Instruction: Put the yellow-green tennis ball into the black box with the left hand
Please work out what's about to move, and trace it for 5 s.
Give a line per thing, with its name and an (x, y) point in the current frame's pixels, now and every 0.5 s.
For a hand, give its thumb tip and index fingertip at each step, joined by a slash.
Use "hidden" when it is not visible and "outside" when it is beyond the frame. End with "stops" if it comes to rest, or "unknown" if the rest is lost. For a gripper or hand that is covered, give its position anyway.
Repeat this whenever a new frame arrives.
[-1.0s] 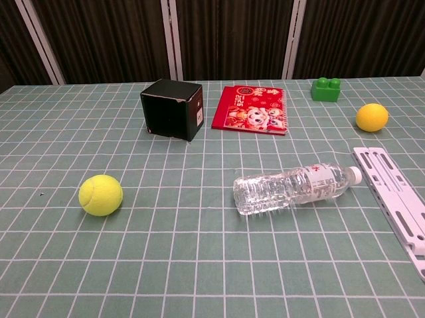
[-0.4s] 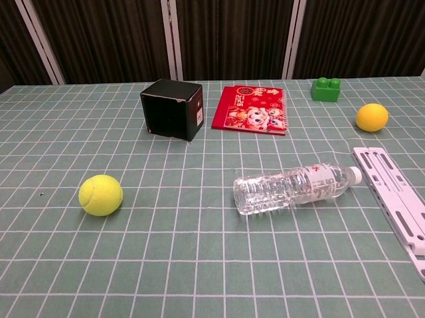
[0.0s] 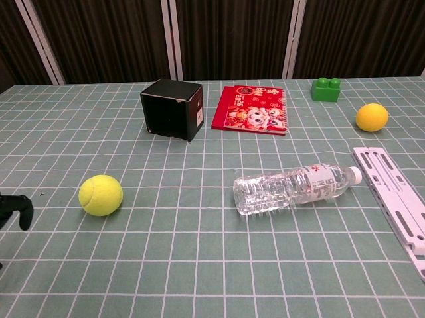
yellow-green tennis ball: (101, 195) (102, 193) (110, 182) (113, 172) (118, 161) (123, 151) (129, 142) (133, 138) (139, 135) (144, 131) (149, 129)
left robot hand: (1, 266)/(25, 229) (61, 261)/(81, 229) (90, 245)/(104, 213) (95, 230)/(101, 201) (106, 212)/(107, 186) (116, 196)/(116, 172) (115, 185)/(117, 162) (110, 178)/(113, 155) (120, 174)/(122, 151) (123, 171)/(125, 148) (124, 172)/(128, 148)

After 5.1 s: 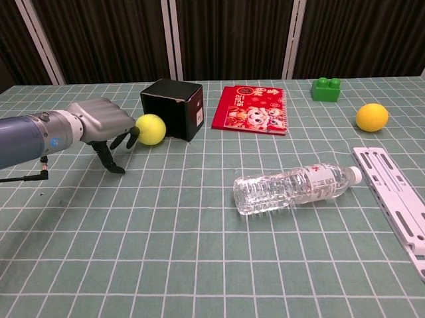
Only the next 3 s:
yellow-green tennis ball: (150, 129) (160, 124) (165, 119) (169, 116) stops
left robot hand: (125, 172)/(128, 148) (137, 171)/(146, 140) (142, 171)/(154, 134) (146, 171)/(158, 131) (151, 173)/(163, 131) (125, 184)/(146, 126) (31, 185)/(51, 101)

